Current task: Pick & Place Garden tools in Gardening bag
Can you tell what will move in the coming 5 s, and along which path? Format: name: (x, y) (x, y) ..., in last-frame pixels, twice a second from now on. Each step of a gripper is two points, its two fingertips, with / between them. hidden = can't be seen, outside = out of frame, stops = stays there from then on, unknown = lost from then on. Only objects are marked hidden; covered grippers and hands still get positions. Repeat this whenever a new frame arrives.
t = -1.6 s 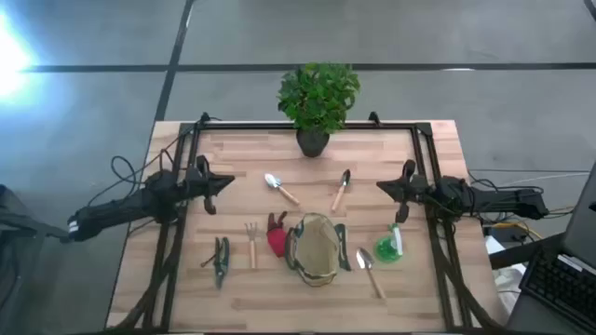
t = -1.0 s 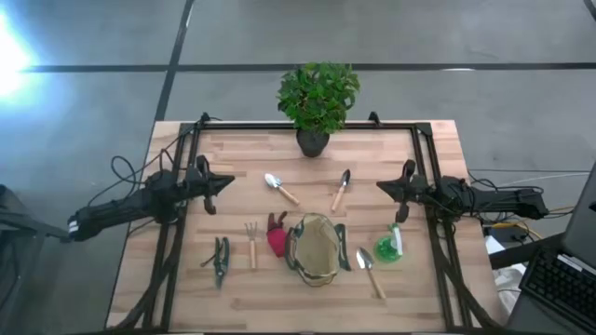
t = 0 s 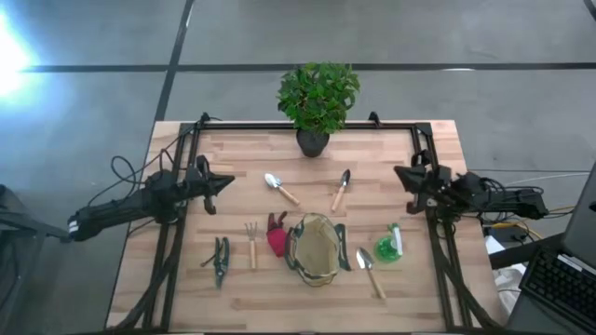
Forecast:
narrow trowel with wooden handle: (341, 190) (341, 190) (341, 190) (341, 190) (341, 190) hidden hidden hidden (341, 181) (329, 205) (318, 231)
robot's right gripper: (393, 168)/(393, 168) (371, 174)/(371, 174) (352, 177)/(352, 177) (349, 181)/(349, 179) (347, 195)/(344, 187) (340, 198)/(336, 189) (341, 205)/(339, 199) (341, 198)/(340, 196) (329, 180)/(329, 177) (318, 230)/(316, 227) (308, 241)/(307, 238)

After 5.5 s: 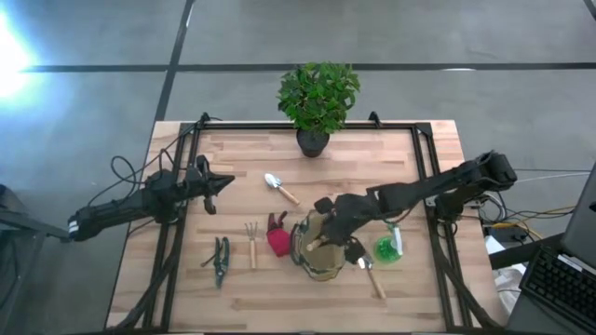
robot's right gripper: (317, 244)/(315, 241) (310, 248)/(308, 245) (304, 241)/(303, 238) (310, 243)/(308, 240) (313, 244)/(312, 242) (315, 246)/(312, 239) (319, 240)/(315, 226) (338, 245)/(335, 234) (354, 258)/(354, 248) (361, 275)/(364, 267) (368, 284)/(375, 278)

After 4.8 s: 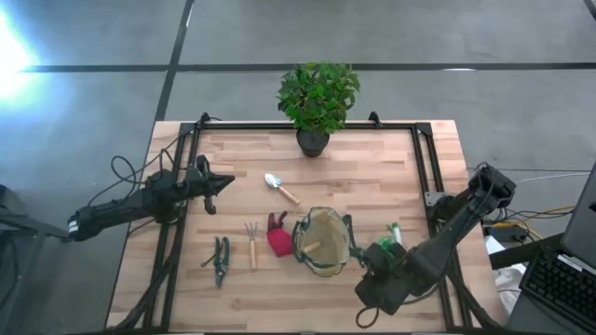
large trowel with wooden handle: (371, 273) (371, 273) (371, 273) (368, 275) (365, 277) (369, 272) (372, 266) (355, 249) (322, 236) (321, 234) (319, 240)
robot's right gripper: (364, 278)/(370, 272) (370, 286)/(378, 280) (373, 286)/(380, 281) (374, 288)/(380, 284) (375, 289)/(377, 288) (382, 285)/(384, 283) (385, 278)/(388, 277) (364, 255)/(366, 254) (331, 248)/(334, 246) (332, 250)/(335, 249) (330, 256)/(333, 255)

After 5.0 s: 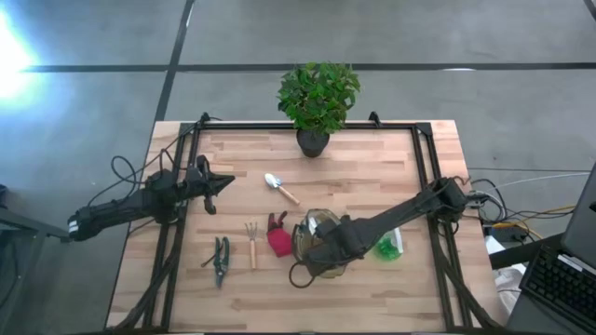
robot's right gripper: (330, 256)/(333, 255) (330, 256)/(335, 253) (327, 261)/(337, 254) (328, 236)/(336, 228) (344, 208)/(349, 201) (361, 195)/(361, 194) (346, 195)/(346, 195) (353, 180)/(353, 180) (362, 177)/(362, 177) stops

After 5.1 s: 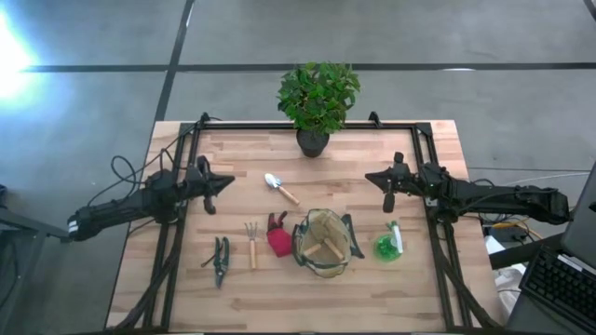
hand rake with wooden handle: (252, 246) (252, 246) (252, 246) (252, 246) (252, 246) (252, 246) (252, 246) (252, 246) (250, 247) (250, 246) (277, 235)
robot's left gripper: (236, 180)/(236, 181) (239, 190)/(239, 190) (251, 192)/(251, 196) (240, 204)/(241, 212) (246, 215)/(247, 224) (252, 215)/(252, 224) (252, 218)/(253, 227) (253, 223)/(253, 224) (251, 225)/(251, 226) (250, 223)/(250, 223) (275, 206)/(275, 206)

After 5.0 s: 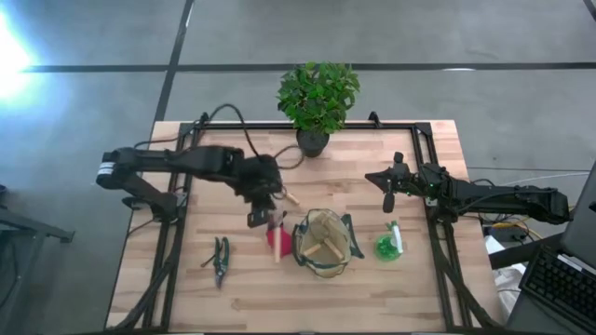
hand rake with wooden handle: (277, 235) (310, 234) (325, 231) (324, 238) (321, 240) (318, 243) stops
robot's left gripper: (275, 206)/(275, 206) (304, 206)/(304, 206) (317, 205)/(317, 205) (317, 218)/(317, 218) (314, 219)/(314, 219) (312, 227)/(312, 227) (311, 226)/(312, 231) (314, 218)/(315, 231) (289, 203)/(291, 216) (264, 178)/(264, 190) (258, 168)/(257, 176)

